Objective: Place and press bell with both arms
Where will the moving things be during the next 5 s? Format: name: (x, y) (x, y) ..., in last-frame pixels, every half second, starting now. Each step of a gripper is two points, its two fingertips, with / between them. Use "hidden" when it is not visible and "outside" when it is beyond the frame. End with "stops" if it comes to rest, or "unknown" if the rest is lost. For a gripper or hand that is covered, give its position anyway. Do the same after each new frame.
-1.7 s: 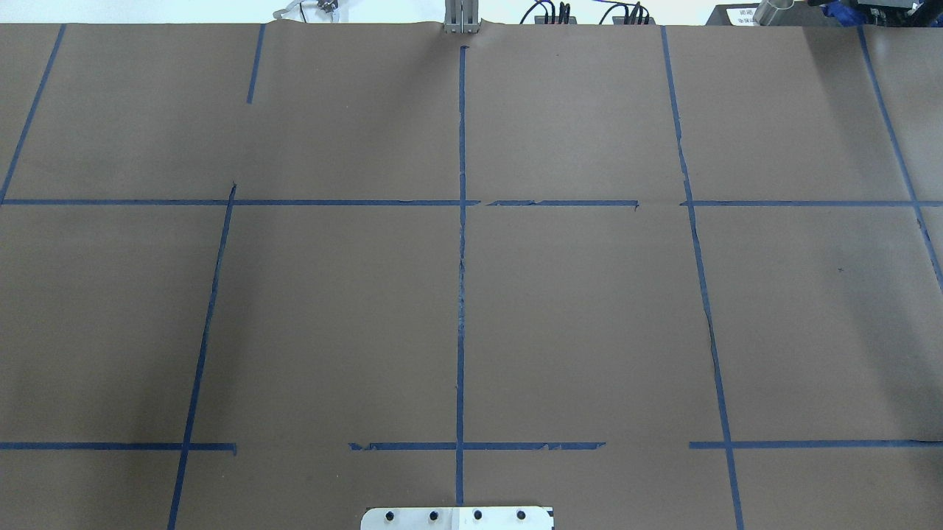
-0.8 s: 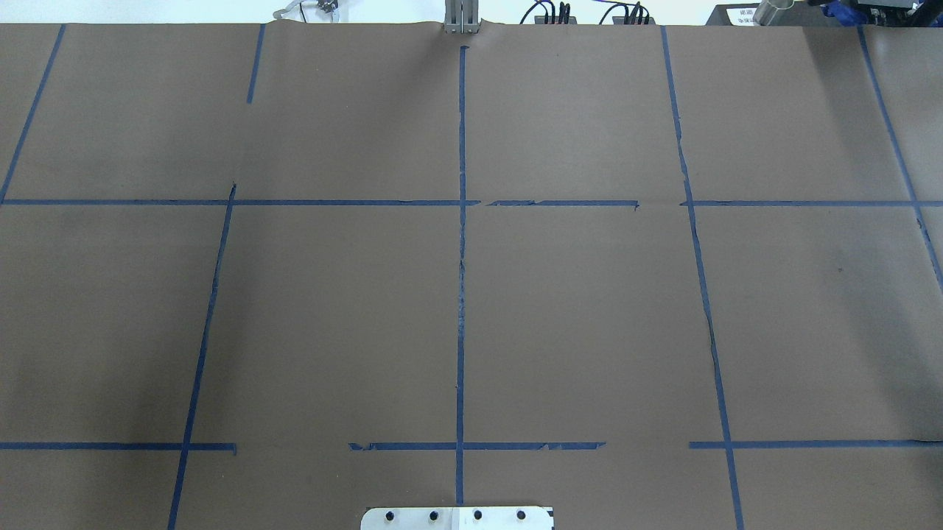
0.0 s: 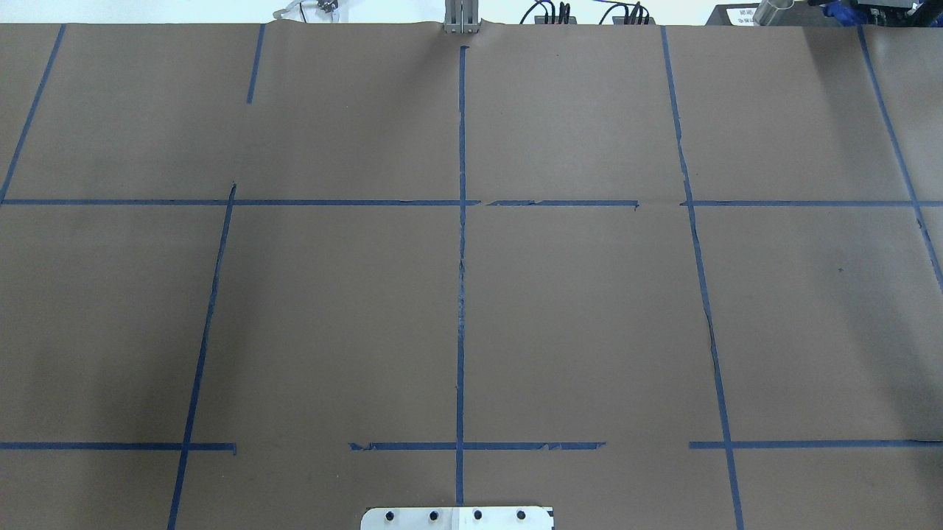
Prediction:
robot's left gripper: outside outside outside outside outside outside outside outside outside outside outside/(4, 381)

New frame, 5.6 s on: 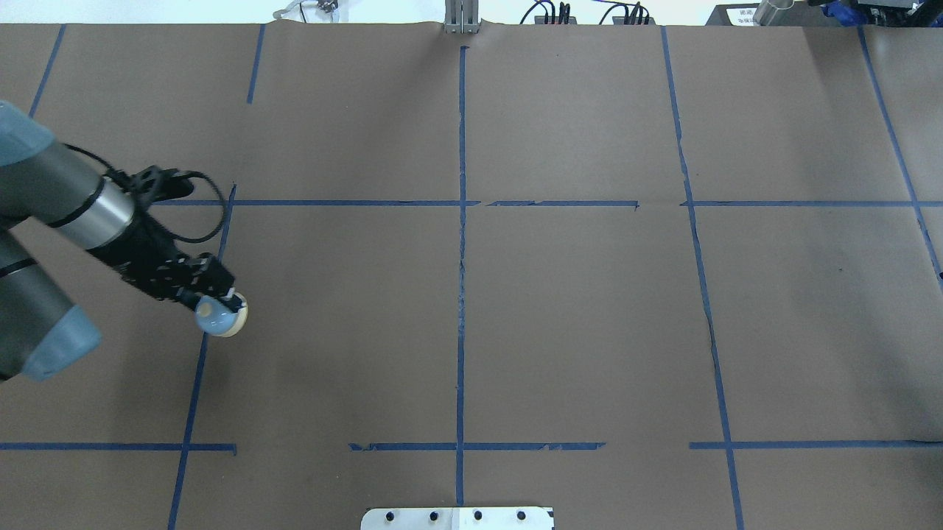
light blue bell: (221, 314) (317, 288) (412, 263) (464, 250) stops
robot's left gripper: (208, 310)/(240, 309) (368, 268)/(402, 263) (427, 240)/(463, 234) (447, 250)/(482, 244) (439, 241)/(482, 234) (419, 214)/(474, 204) (337, 213)/(394, 202) (248, 225)/(305, 218) (227, 231)/(285, 225) stops
robot's right gripper: outside outside outside outside outside (899, 256)/outside (707, 220)/(765, 225) (525, 236)/(581, 247) (482, 238)/(505, 246) (479, 242)/(479, 242) (476, 241)/(476, 241)

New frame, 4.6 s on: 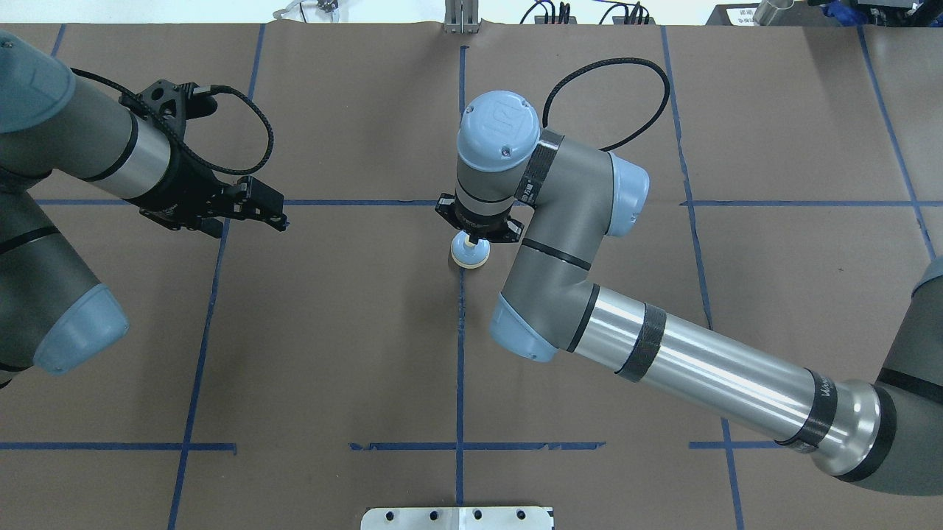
robot's left gripper: (226, 232)/(284, 225) (227, 231)/(284, 224) (226, 232)/(284, 225) (211, 241)/(269, 235) (127, 251)/(183, 259) outside/(43, 251) outside outside outside outside outside
robot's right gripper: (478, 242)/(478, 242) (476, 241)/(476, 241) (469, 234)/(469, 234) (514, 217)/(514, 217) (651, 231)/(651, 232) (767, 226)/(806, 230) (918, 210)/outside outside outside outside outside

